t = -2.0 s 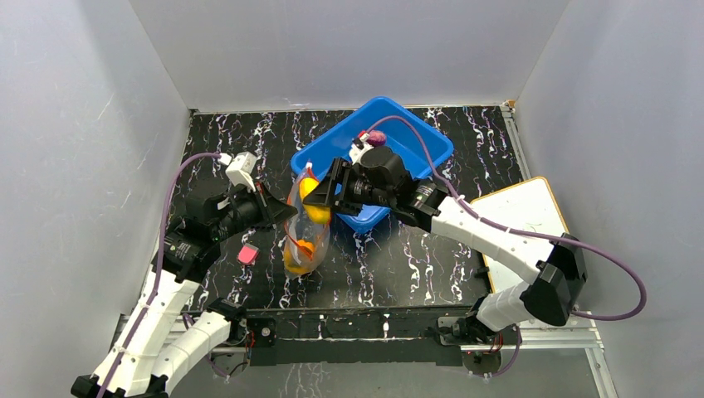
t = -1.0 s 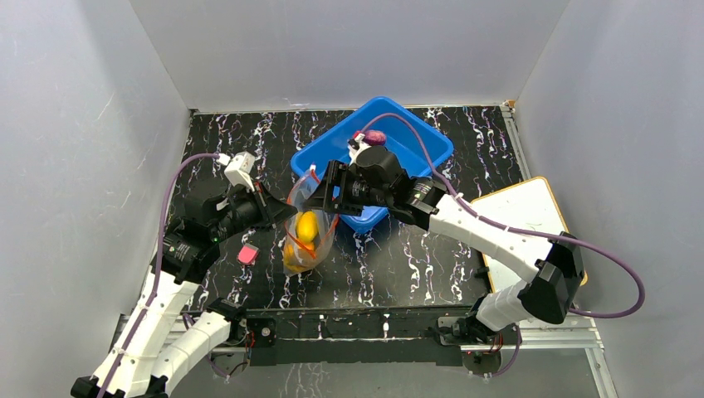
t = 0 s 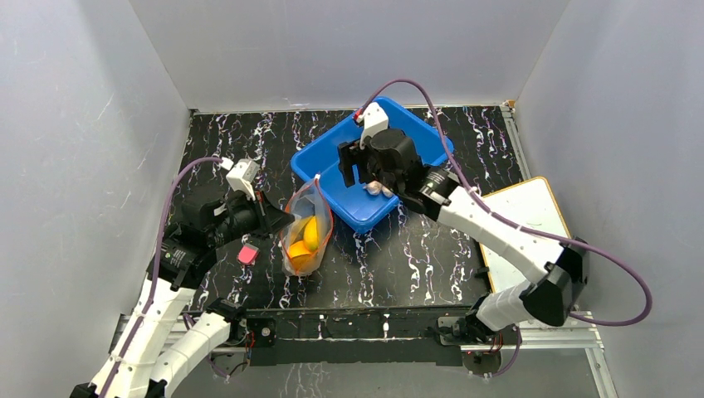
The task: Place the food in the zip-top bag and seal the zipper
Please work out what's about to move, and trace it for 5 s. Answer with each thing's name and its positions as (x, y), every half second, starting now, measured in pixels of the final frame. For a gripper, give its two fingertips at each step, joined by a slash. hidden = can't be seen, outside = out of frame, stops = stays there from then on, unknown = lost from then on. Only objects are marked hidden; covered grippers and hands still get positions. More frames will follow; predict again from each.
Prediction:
garlic bulb: (373, 187) (373, 187) (373, 187) (373, 187) (369, 183) (366, 175) (356, 157) (345, 166) (307, 204) hidden hidden
robot's right gripper: (339, 165)/(361, 155) (358, 166)/(376, 160) (362, 185)/(376, 183) (360, 183)/(373, 182) (365, 183)/(370, 182) (363, 177)/(368, 176) (357, 161)/(363, 160) (341, 171)/(346, 169) (313, 204)/(317, 201) (309, 223)/(314, 220) (325, 219)/(331, 217)

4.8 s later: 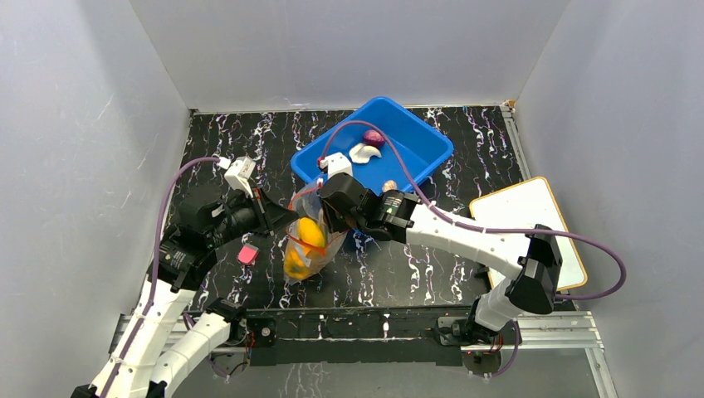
robot's right gripper: (325, 219)/(331, 217) (309, 222)/(325, 214) (295, 203)/(313, 192) (300, 197)/(319, 186) (340, 159)/(354, 155) (355, 154)/(370, 154) (358, 145)/(376, 152) (363, 146)/(379, 155) (365, 147)/(371, 150) (365, 153)/(371, 155) (374, 157)/(378, 158)

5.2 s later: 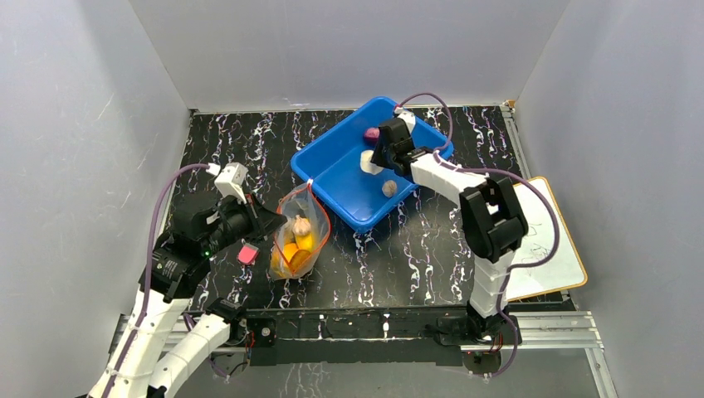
clear zip-top bag: (299, 233) (301, 228) (306, 223) (307, 221) (308, 222) (307, 228) (306, 231) stops
yellow toy fruit: (305, 241) (306, 234) (310, 230) (312, 228) (315, 229) (310, 236) (309, 240) stops
orange toy food: (292, 258) (294, 253) (295, 250) (297, 247) (299, 246) (291, 253) (289, 259) stops
white toy mushroom: (372, 162) (373, 158) (351, 171) (332, 186) (316, 200) (311, 228) (311, 236) stops
robot's left gripper: (286, 218)/(286, 218) (288, 210)/(288, 210) (293, 205)/(293, 205) (294, 203)/(294, 203) (296, 204)/(296, 204) (295, 207)/(295, 207) (295, 209)/(295, 209) (292, 211)/(292, 211) (295, 218)/(295, 218) stops
robot's right gripper: (374, 156)/(379, 157) (377, 152)/(380, 153) (355, 166)/(359, 166) (338, 184)/(341, 184) (315, 206)/(319, 206) (315, 217)/(322, 215) (307, 213)/(320, 205) (331, 149)/(350, 141) (346, 142)/(376, 130) (357, 142)/(385, 131) (362, 140)/(388, 131)

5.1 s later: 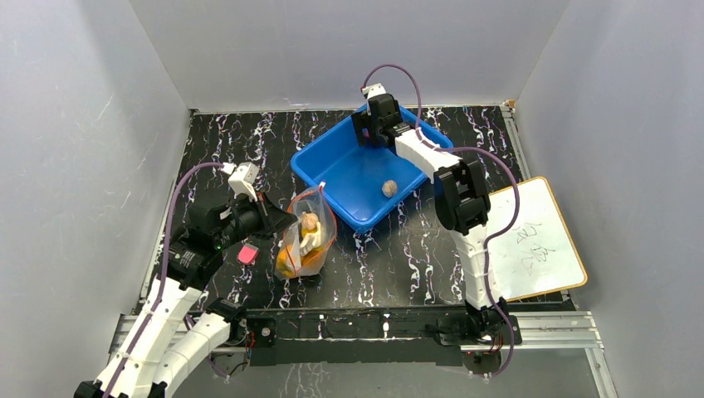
purple toy vegetable: (374, 136) (372, 135) hidden hidden (382, 139) (353, 155) (326, 180) (304, 210) (303, 230) (303, 251) (302, 251)
robot's right gripper: (361, 135)/(386, 127) (358, 136)/(381, 128) (363, 141)/(381, 134) (370, 145)/(390, 140) (368, 144)/(388, 139) (350, 155)/(370, 147) (308, 197)/(324, 182) (295, 223)/(312, 207) (294, 228)/(319, 209) (335, 184)/(367, 181) (380, 179)/(396, 184)

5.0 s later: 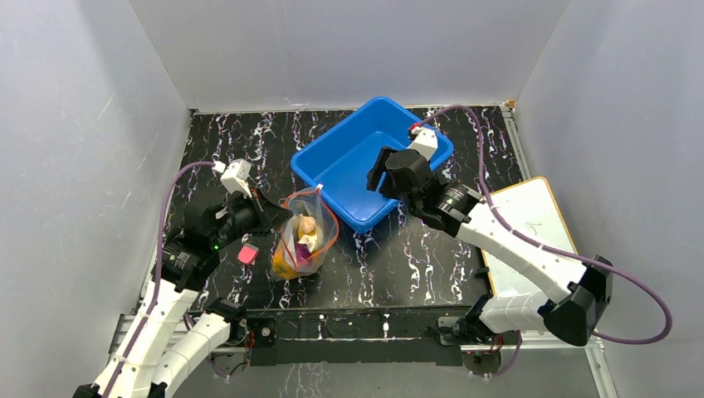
blue plastic bin: (372, 163) (372, 163) (372, 165) (374, 178) stops
white toy mushroom: (309, 240) (308, 241) (308, 242) (304, 247) (301, 250) stops
purple toy vegetable: (303, 251) (300, 252) (299, 253) (298, 256) (295, 258) stops
robot's right gripper: (370, 175)/(390, 180) (393, 180)/(406, 188) (398, 192)/(404, 196) (420, 187)/(425, 189) (424, 176)/(431, 176) (410, 161)/(433, 161) (393, 182)/(409, 179) (391, 196)/(411, 191) (393, 191)/(403, 188) (395, 191)/(403, 188) (388, 178)/(397, 175)

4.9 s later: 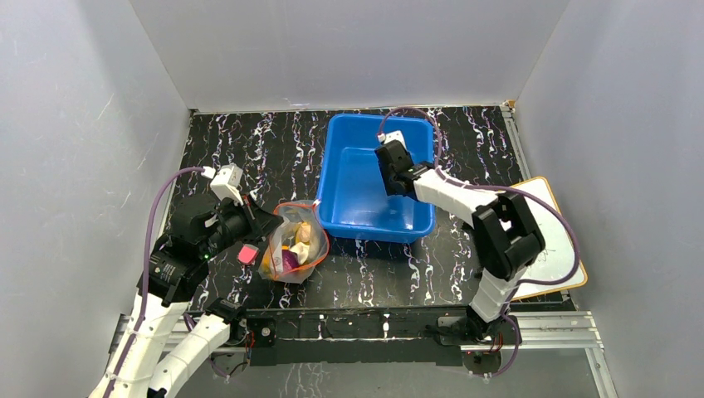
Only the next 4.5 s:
blue plastic bin: (376, 179) (376, 179) (376, 179) (376, 179) (376, 179) (376, 179) (376, 179) (376, 175) (375, 168) (374, 161)
garlic bulb: hidden (373, 169) (343, 194) (312, 218) hidden hidden (293, 244) (293, 244) (294, 241) (295, 238)
robot's left gripper: (283, 218)/(283, 218) (283, 217)/(283, 217) (287, 215)/(287, 215) (288, 215)/(288, 215) (289, 215)/(289, 215) (289, 216)/(289, 216) (289, 216)/(289, 216) (289, 216)/(289, 216) (289, 214)/(289, 214) (294, 207)/(294, 207)
robot's right gripper: (394, 186)/(402, 183) (379, 174)/(388, 171) (340, 196)/(348, 190) (301, 242)/(308, 235) (302, 240)/(323, 224) (327, 218)/(354, 220) (370, 214)/(390, 228) (389, 218)/(398, 228) (423, 200)/(426, 204) (432, 186)/(440, 195)

